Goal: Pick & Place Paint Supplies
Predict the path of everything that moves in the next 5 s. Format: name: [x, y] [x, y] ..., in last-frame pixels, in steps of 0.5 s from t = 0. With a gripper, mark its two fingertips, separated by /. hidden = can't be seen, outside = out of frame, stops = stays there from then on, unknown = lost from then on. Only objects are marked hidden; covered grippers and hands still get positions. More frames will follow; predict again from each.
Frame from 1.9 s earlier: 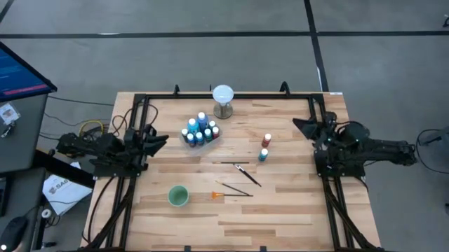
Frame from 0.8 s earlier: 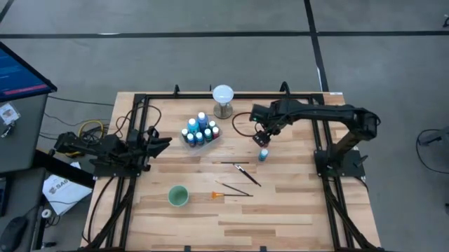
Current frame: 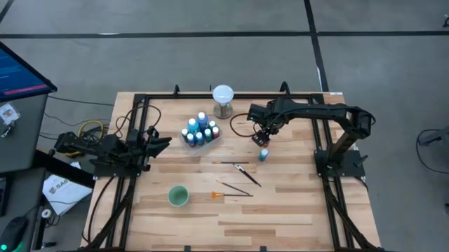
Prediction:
red paint bottle: [267, 141] hidden hidden hidden [207, 134] hidden hidden [203, 139] stops
robot's right gripper: [263, 138]/[271, 131] [264, 141]/[271, 134] [267, 139]/[270, 136] [250, 125]/[253, 121] [216, 131]/[219, 127] [207, 138]/[210, 135] [207, 140]/[210, 136] [204, 142]/[209, 134] [229, 137]/[234, 129] [260, 148]/[269, 139] [260, 156]/[268, 149]

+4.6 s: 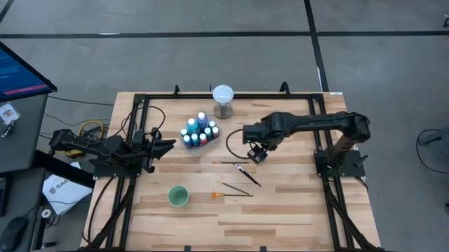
teal paint bottle: [263, 155] hidden hidden hidden hidden hidden hidden hidden [198, 144] stops
robot's right gripper: [261, 152]/[269, 144] [258, 155]/[266, 149] [260, 156]/[267, 151] [261, 155]/[264, 152] [230, 143]/[233, 139] [199, 143]/[201, 139] [199, 145]/[202, 141] [202, 142]/[205, 136] [200, 139]/[204, 133] [224, 106]/[226, 100] [316, 104]/[316, 98]

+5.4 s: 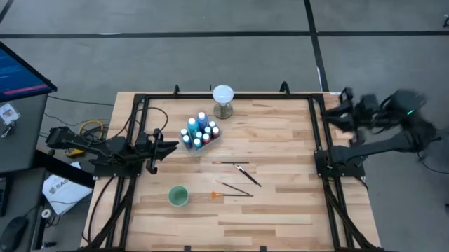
robot's left gripper: [177, 147]/[177, 147] [177, 147]/[177, 147] [178, 147]/[178, 147] [178, 148]/[178, 148] [178, 148]/[178, 148] [177, 146]/[177, 146] [160, 136]/[160, 136] [158, 134]/[158, 134] [171, 150]/[171, 150] stops
robot's right gripper: [321, 116]/[320, 112] [312, 129]/[311, 126] [295, 137]/[294, 134] [287, 142]/[286, 140] stops

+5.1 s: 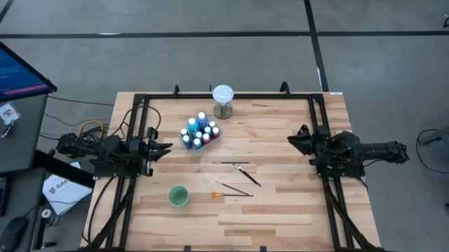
thin black paintbrush: [231, 162] [231, 162] [231, 162] [231, 162] [231, 162] [231, 162] [231, 163] [224, 151] [209, 160] [192, 174] [175, 188]
robot's right gripper: [288, 140]/[287, 138] [300, 128]/[298, 126] [259, 131]/[261, 125] [213, 150]/[215, 138] [211, 164]/[212, 155] [212, 165]/[214, 157] [217, 161]/[217, 160] [208, 148]/[208, 148] [186, 137]/[186, 137] [181, 154]/[181, 154] [169, 175]/[169, 175]

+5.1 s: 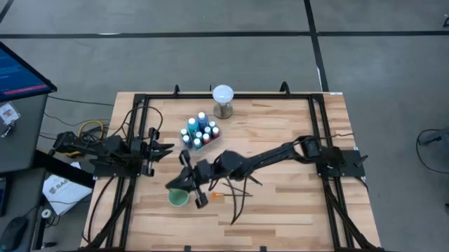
thick black paintbrush: [247, 174] [247, 174] [247, 174] [247, 174] [247, 174] [247, 174] [247, 174] [247, 174] [247, 174] [235, 176] [194, 175]
small paintbrush with silver ferrule: [245, 174] [245, 174] [245, 174] [245, 174] [245, 174] [245, 174] [245, 174] [245, 174] [245, 174] [250, 153] [254, 149]
robot's right gripper: [167, 182]/[167, 182] [163, 185]/[163, 185] [163, 187]/[163, 187] [167, 192]/[166, 188] [201, 172]/[201, 162] [235, 154]/[240, 144] [230, 175]/[233, 165] [230, 173]/[234, 163] [233, 169]/[234, 167] [225, 171]/[225, 171] [189, 167]/[189, 167]

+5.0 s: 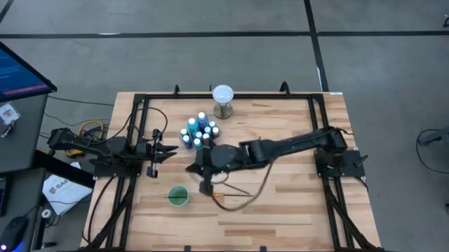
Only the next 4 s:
thick black paintbrush: [194, 175] [188, 181] [181, 186] [176, 191] [175, 193] [174, 195] stops
robot's right gripper: [189, 167]/[189, 167] [165, 184]/[165, 184] [165, 186]/[165, 186] [173, 186]/[173, 185] [182, 186]/[182, 174] [242, 156]/[240, 146] [250, 165]/[246, 158] [251, 162]/[247, 156] [250, 162]/[250, 161]

